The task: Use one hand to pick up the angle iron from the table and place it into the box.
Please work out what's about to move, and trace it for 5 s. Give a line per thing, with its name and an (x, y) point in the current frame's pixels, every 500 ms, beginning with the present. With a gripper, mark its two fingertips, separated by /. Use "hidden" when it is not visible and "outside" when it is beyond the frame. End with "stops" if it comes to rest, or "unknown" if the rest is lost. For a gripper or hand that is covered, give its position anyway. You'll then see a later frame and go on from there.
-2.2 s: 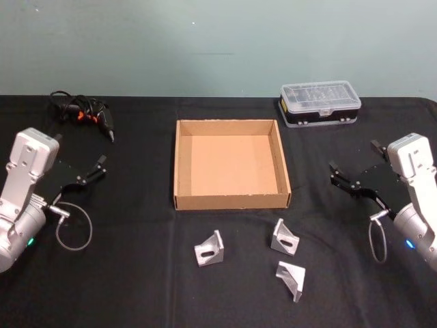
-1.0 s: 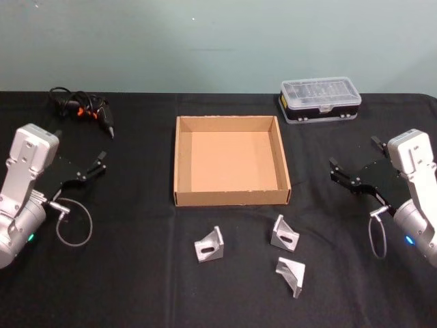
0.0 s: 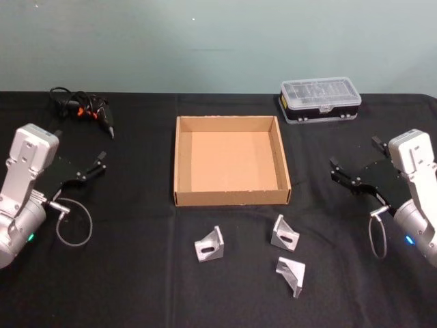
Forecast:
robot's right gripper: (334, 163)/(374, 142) (344, 155)/(385, 136) (344, 169)/(381, 147) (327, 225)/(351, 192) (318, 276)/(333, 236) (312, 299)/(324, 256) (302, 301)/(314, 258) (294, 301)/(304, 259) (290, 301)/(301, 260) (288, 294)/(297, 262) (290, 288)/(296, 266)

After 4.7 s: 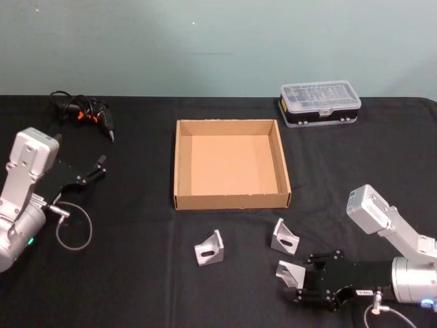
silver angle bracket: (292, 277) (294, 269) (290, 215) (276, 168) (266, 157) (260, 156) (260, 164) (261, 171) (261, 178) stops
robot's right gripper: (289, 290)/(296, 265) (291, 284)/(298, 262) (288, 229)/(297, 208) (266, 178)/(279, 160) (254, 163)/(268, 148) (251, 167)/(263, 153) (251, 169)/(264, 156) (249, 171)/(270, 148) (255, 159)/(282, 134) (266, 172)/(294, 143) (271, 220)/(297, 186)

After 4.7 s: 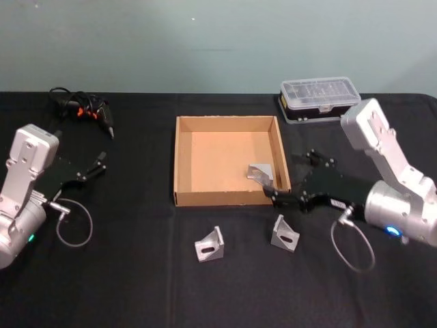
silver angle bracket: (284, 237) (284, 237) (284, 237) (284, 237) (284, 237) (284, 237) (284, 236) (285, 230) (284, 210) (263, 172) (246, 153)
robot's right gripper: (267, 192)/(294, 159) (276, 232)/(300, 198) (281, 243)/(305, 210) (276, 247)/(299, 214) (268, 244)/(290, 211) (265, 244)/(286, 211) (267, 239)/(282, 215) (271, 236)/(281, 221) (273, 213)/(284, 197) (251, 172)/(262, 155) (228, 146)/(240, 132)

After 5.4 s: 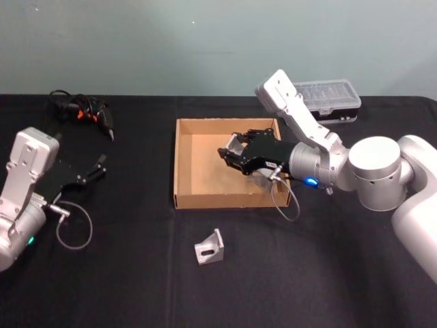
silver angle bracket: (235, 148) (225, 161) (225, 168) (225, 176) stops
robot's right gripper: (223, 150)/(234, 137) (213, 166)/(223, 153) (211, 171)/(225, 154) (215, 169)/(239, 141) (223, 171)/(249, 140) (232, 213)/(250, 173) (247, 252)/(253, 208) (243, 259)/(245, 215) (233, 257)/(233, 214) (223, 259)/(221, 216) (216, 264)/(213, 221)

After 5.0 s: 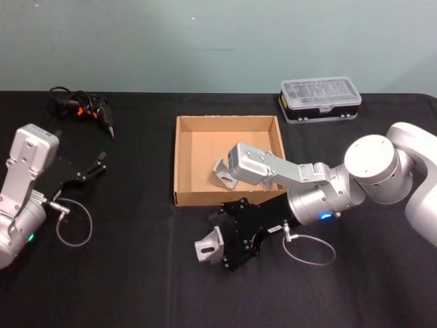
silver angle bracket: (210, 248) (210, 249) (210, 250) (206, 228) (211, 176) (226, 125) (233, 112) (239, 122) (244, 136) (246, 148) (243, 150)
robot's right gripper: (216, 264)/(213, 221) (214, 264)/(212, 225) (212, 255)/(211, 234) (209, 242)/(209, 222) (212, 178)/(218, 158) (225, 128)/(237, 112) (230, 117)/(244, 106) (235, 127)/(248, 116) (241, 139)/(254, 129) (240, 145)/(254, 134) (232, 148)/(259, 127)

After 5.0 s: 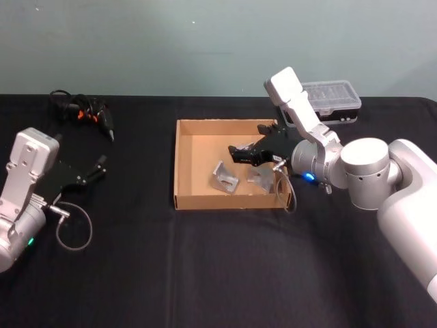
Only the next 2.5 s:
robot's right gripper: (232, 148)/(259, 127) (235, 137)/(266, 115) (262, 140)/(296, 113) (288, 151)/(324, 124) (293, 153)/(330, 126) (293, 152)/(329, 126)

